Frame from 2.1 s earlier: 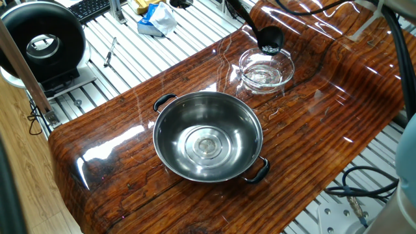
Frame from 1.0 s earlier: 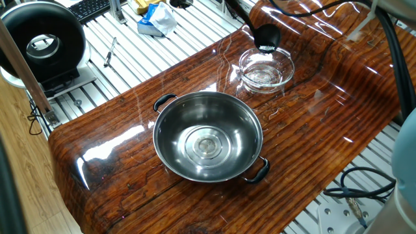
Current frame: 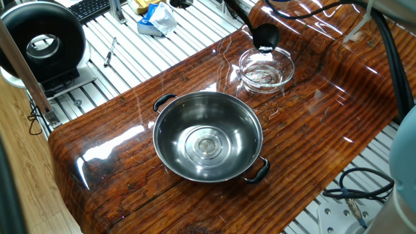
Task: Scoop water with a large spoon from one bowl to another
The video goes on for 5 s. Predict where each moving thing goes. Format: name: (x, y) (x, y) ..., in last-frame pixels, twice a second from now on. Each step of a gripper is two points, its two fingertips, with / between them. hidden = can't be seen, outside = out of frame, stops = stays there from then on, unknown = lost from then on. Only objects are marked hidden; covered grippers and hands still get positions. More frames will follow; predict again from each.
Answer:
black ladle: (248, 21) (241, 28) (232, 34) (228, 38) (227, 40) (227, 44) (227, 44) (228, 44) (228, 41) (229, 40) (230, 37)
gripper: outside outside (202, 4)/(203, 3) (198, 7)/(198, 6) (194, 10)/(194, 10) (189, 15)/(189, 15) (191, 16)/(191, 15) stops

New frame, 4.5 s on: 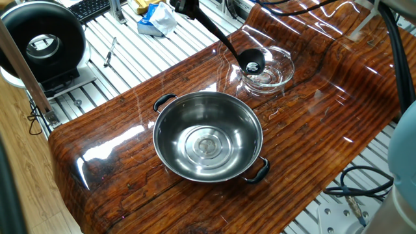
black ladle: (229, 40) (230, 37) (230, 29) (227, 21) (226, 17) (225, 14) (225, 13) (226, 13) (231, 9) (237, 5) (242, 3)
gripper: (192, 14)/(192, 14) (192, 14)/(193, 14) (192, 7)/(192, 7) (189, 2)/(189, 2) outside outside outside outside outside outside outside

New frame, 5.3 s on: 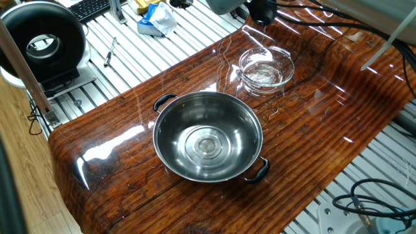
black ladle: (245, 3) (247, 3) (249, 3) (251, 3) (252, 3) (254, 3) (254, 3) (254, 3) (254, 3) (246, 10) (238, 19)

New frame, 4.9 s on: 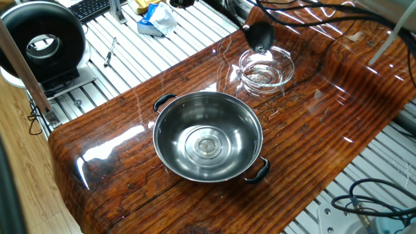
black ladle: (239, 16) (234, 33) (234, 51) (238, 61) (240, 67) (239, 71) (239, 74) (241, 78) (240, 79) (236, 78) (234, 78)
gripper: outside (195, 9)/(196, 8) (199, 22)/(199, 22) (204, 33)/(205, 33) (208, 41)/(208, 40) (206, 45)/(206, 44) (207, 47)/(207, 47) (211, 49)/(211, 49) (212, 51)/(212, 51) (206, 49)/(206, 49) (202, 49)/(202, 49)

